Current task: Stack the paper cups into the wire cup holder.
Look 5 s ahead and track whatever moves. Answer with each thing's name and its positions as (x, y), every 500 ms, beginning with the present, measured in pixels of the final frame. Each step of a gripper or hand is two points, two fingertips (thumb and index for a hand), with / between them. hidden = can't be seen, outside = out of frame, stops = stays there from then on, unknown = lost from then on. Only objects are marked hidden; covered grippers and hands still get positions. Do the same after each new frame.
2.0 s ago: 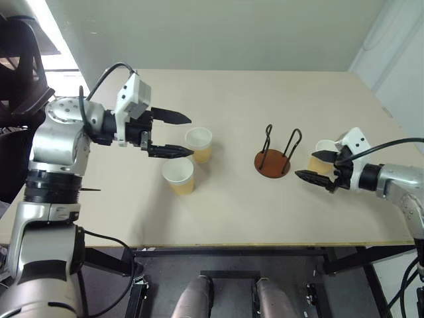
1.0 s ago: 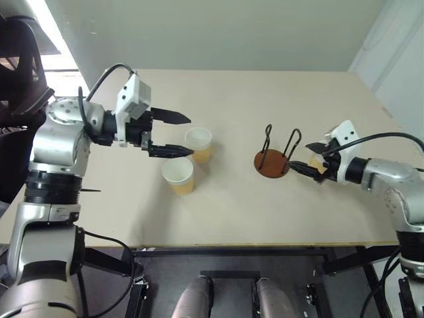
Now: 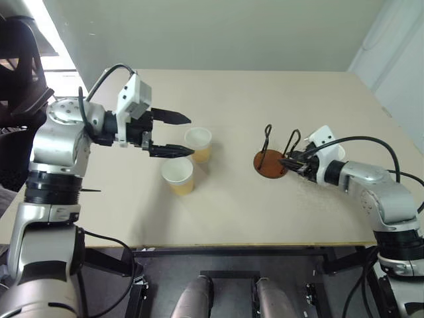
wire cup holder with wooden base: (274, 156) (267, 165) (258, 184) (253, 191) (251, 194) (250, 197) (250, 198) (251, 199) stops
left gripper: (191, 122)/(195, 152) (191, 122)/(195, 152) (191, 123)/(193, 153) (188, 129)/(189, 160) (183, 152)/(179, 183) (185, 153)/(180, 184) (185, 144)/(182, 175) (179, 124)/(177, 155) (176, 115)/(171, 146) (188, 119)/(180, 148) (194, 120)/(186, 149)
right gripper: (284, 156)/(279, 161) (277, 163)/(275, 166) (271, 182)/(270, 185) (267, 188)/(266, 191) (265, 191)/(264, 194) (267, 194)/(264, 206) (285, 172)/(277, 196) (308, 132)/(296, 157) (311, 124)/(298, 151) (312, 123)/(299, 150) (314, 123)/(301, 149)
human hand: outside (38, 135)/(34, 148) (38, 138)/(33, 150) (29, 138)/(24, 153) outside outside (28, 123)/(22, 136) outside outside (55, 124)/(60, 120) (56, 127)/(60, 123)

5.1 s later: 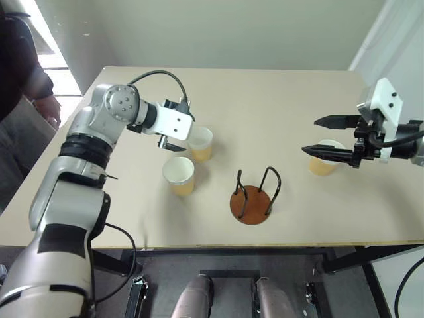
yellow and white paper cup: (200, 144) (196, 140) (192, 137) (192, 131) (211, 105) (248, 112) (260, 136) (268, 149) (269, 153) (269, 157) (264, 166)
left gripper: (195, 121)/(187, 150) (192, 132)/(186, 148) (187, 142)/(184, 146) (187, 135)/(185, 140) (204, 109)/(206, 118) (237, 111)/(239, 124) (249, 134)/(248, 146) (257, 147)/(255, 158) (259, 151)/(256, 162) (258, 156)/(255, 166) (255, 163)/(249, 173)
right gripper: (314, 123)/(301, 148) (312, 123)/(301, 150) (312, 123)/(302, 152) (318, 125)/(311, 157) (324, 136)/(322, 171) (323, 146)/(329, 185) (330, 149)/(338, 188) (336, 151)/(346, 190) (341, 153)/(352, 193) stops
human hand: (56, 127)/(60, 123) (55, 119)/(62, 122) (54, 115)/(63, 121) (51, 123)/(57, 122) (36, 123)/(45, 118) outside outside outside outside outside outside

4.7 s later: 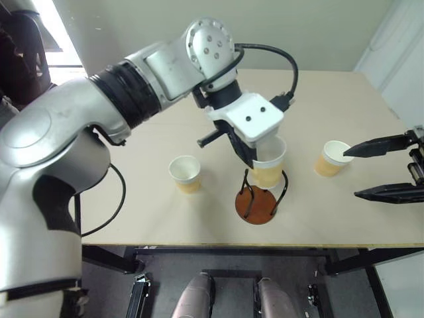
yellow and white paper cup: (267, 161) (262, 170) (261, 179) (259, 188) (258, 192) (256, 192) (254, 192) stops
yellow and white paper cup: (333, 158) (333, 158) (333, 158) (333, 158) (333, 158) (331, 158) (329, 157) (330, 149) (289, 131) (271, 146) (264, 160)
left gripper: (257, 160)/(253, 169) (254, 166)/(246, 176) (253, 138)/(244, 158) (252, 110)/(241, 140) (245, 107)/(234, 140) (241, 110)/(230, 143) (236, 113)/(226, 146) (227, 119)/(217, 152) (223, 130)/(212, 162) (222, 134)/(212, 165) (223, 135)/(212, 166)
right gripper: (343, 154)/(354, 194) (343, 153)/(353, 193) (340, 147)/(345, 183) (338, 141)/(336, 172) (339, 146)/(335, 170) (337, 153)/(334, 169) (335, 161)/(333, 169) (340, 152)/(334, 163) (303, 135)/(294, 150) (285, 150)/(278, 165) (277, 164)/(273, 177)

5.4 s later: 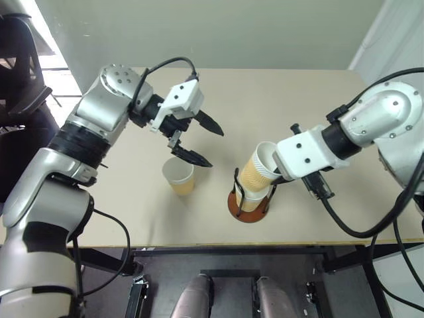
yellow and white paper cup: (261, 167) (258, 176) (253, 186) (252, 185) (251, 184) (251, 184) (251, 184) (253, 183) (254, 184) (258, 186) (260, 186)
yellow and white paper cup: (179, 176) (179, 176) (178, 175) (178, 174) (178, 174) (178, 174) (176, 172) (188, 145) (223, 109) (258, 112) (273, 133)
left gripper: (224, 136)/(213, 166) (222, 135)/(211, 165) (207, 142)/(192, 173) (186, 157)/(165, 185) (181, 162)/(159, 188) (178, 166)/(160, 190) (174, 175)/(169, 185) (182, 151)/(184, 160) (216, 113)/(218, 127) (249, 114)/(250, 130) (264, 135)/(262, 149)
right gripper: (274, 172)/(270, 184) (263, 160)/(265, 181) (259, 133)/(264, 166) (287, 116)/(287, 149) (303, 111)/(302, 142) (303, 116)/(303, 146) (305, 126)/(309, 160) (309, 134)/(317, 171) (323, 137)/(332, 173) (345, 122)/(354, 159) (358, 113)/(367, 149)

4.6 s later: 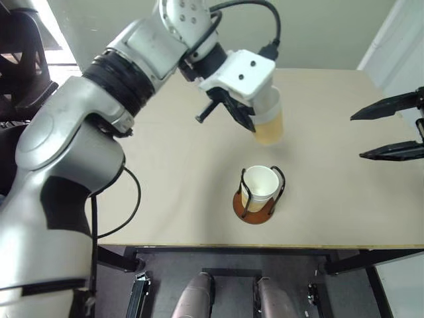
wire cup holder with wooden base: (257, 197) (257, 197) (258, 197) (258, 197) (254, 200) (250, 202) stops
yellow and white paper cup: (264, 115) (275, 138) (271, 152) (269, 158) (265, 160) (260, 163) (258, 162) (256, 166) (254, 176) (253, 187) (252, 185)
left gripper: (256, 117)/(256, 133) (266, 139)/(263, 154) (262, 153)/(259, 166) (259, 158)/(257, 170) (255, 161)/(252, 173) (249, 163)/(246, 175) (247, 163)/(243, 175) (245, 166)/(241, 177) (256, 162)/(241, 179) (265, 145)/(241, 173) (211, 105)/(220, 129)
right gripper: (350, 119)/(359, 155) (360, 112)/(369, 148) (362, 109)/(372, 145) (364, 108)/(373, 144) (367, 107)/(375, 144) (369, 106)/(377, 143) (371, 106)/(378, 142) (369, 106)/(376, 142) (364, 111)/(372, 147) (357, 118)/(362, 151) (340, 117)/(331, 138)

